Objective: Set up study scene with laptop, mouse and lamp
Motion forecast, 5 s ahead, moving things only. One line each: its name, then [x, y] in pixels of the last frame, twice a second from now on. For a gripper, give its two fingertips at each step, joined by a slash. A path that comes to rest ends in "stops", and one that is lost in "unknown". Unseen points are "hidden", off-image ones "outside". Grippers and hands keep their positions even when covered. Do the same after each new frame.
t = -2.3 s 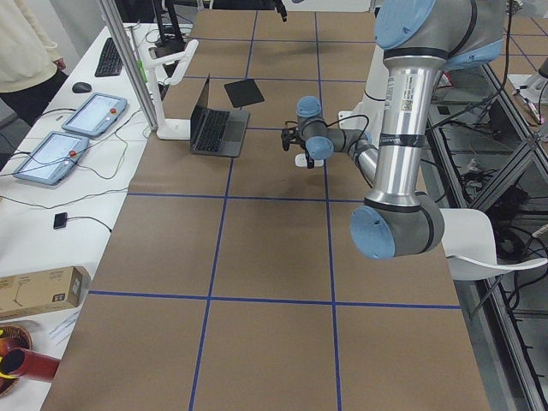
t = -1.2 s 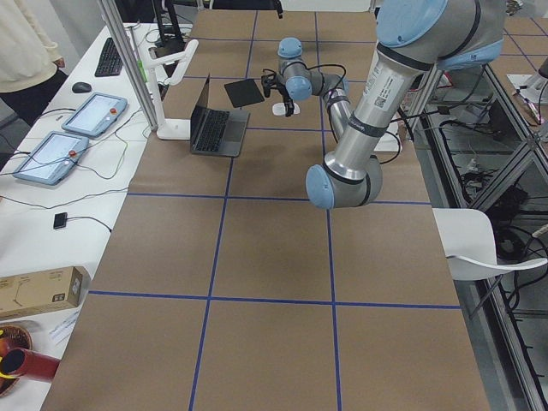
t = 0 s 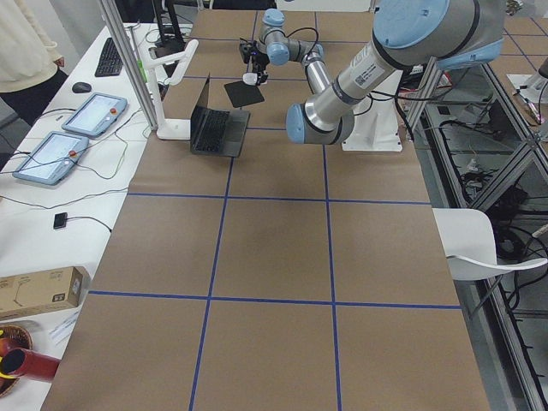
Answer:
white computer mouse: [253, 78] [249, 79] [251, 80] [254, 82] [253, 80] [252, 78] [252, 86] [252, 94] stops
robot's left gripper: [259, 87]/[255, 77] [253, 85]/[250, 75] [258, 90]/[254, 80] [258, 90]/[255, 81] [256, 87]/[253, 78] [255, 84]/[252, 75] [256, 84]/[251, 72] [255, 84]/[251, 71] [259, 78]/[255, 64] [265, 86]/[262, 73] [259, 106]/[258, 93]

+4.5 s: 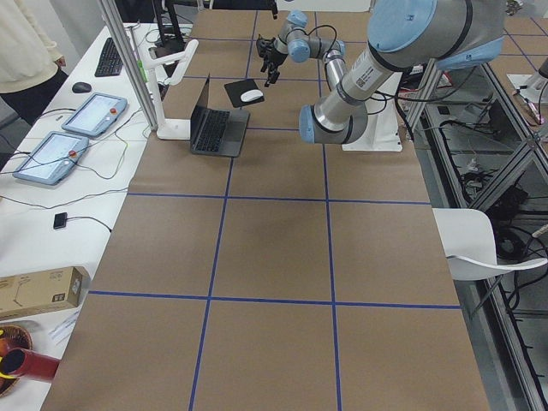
robot's left gripper: [265, 86]/[262, 72] [260, 106]/[258, 92] [247, 125]/[248, 111] [235, 146]/[237, 132] [223, 172]/[228, 156] [214, 206]/[222, 187] [212, 249]/[223, 225] [202, 298]/[215, 269] [200, 307]/[214, 277] stops

